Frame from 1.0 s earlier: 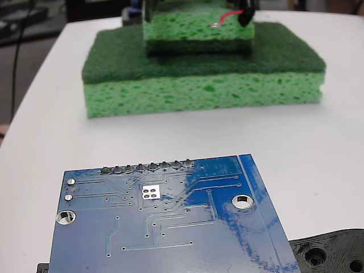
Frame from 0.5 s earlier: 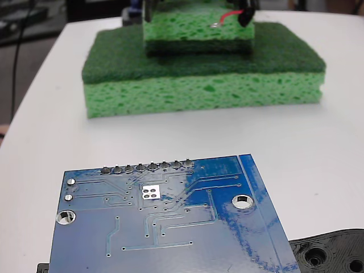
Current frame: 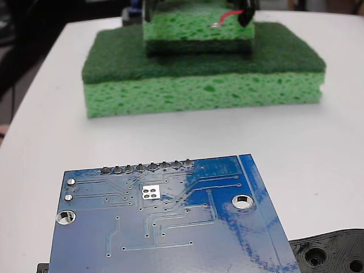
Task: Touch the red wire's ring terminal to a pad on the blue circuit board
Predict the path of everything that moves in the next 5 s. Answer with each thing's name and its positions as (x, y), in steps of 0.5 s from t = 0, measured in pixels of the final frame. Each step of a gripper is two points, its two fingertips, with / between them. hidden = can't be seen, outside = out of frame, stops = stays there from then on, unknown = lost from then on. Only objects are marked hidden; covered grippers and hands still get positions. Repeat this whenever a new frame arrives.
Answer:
red wire with ring terminal: (224, 17) (224, 17) (208, 6) hidden hidden (139, 5) (150, 42) (155, 86) (152, 118) (154, 134) (155, 150)
black gripper: (148, 22)/(245, 26) (148, 22)/(245, 26) (136, 14)/(232, 18) outside outside (23, 14)/(173, 3) (28, 51)/(175, 29) (27, 93)/(175, 60) (20, 121)/(173, 82) (22, 136)/(175, 95) (25, 150)/(176, 107)

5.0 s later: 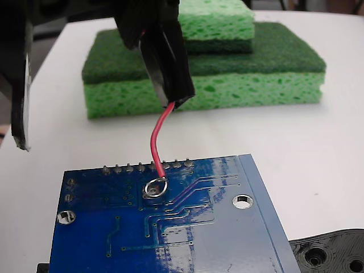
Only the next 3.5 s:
red wire with ring terminal: (155, 150) (152, 152) (151, 118) hidden hidden hidden (217, 15) (217, 15)
black gripper: (25, 150)/(176, 107) (24, 151)/(173, 109) (15, 121)/(174, 82) (47, 70)/(192, 46) (109, 20)/(219, 17) outside (142, 22)/(238, 27) (142, 22)/(238, 27)

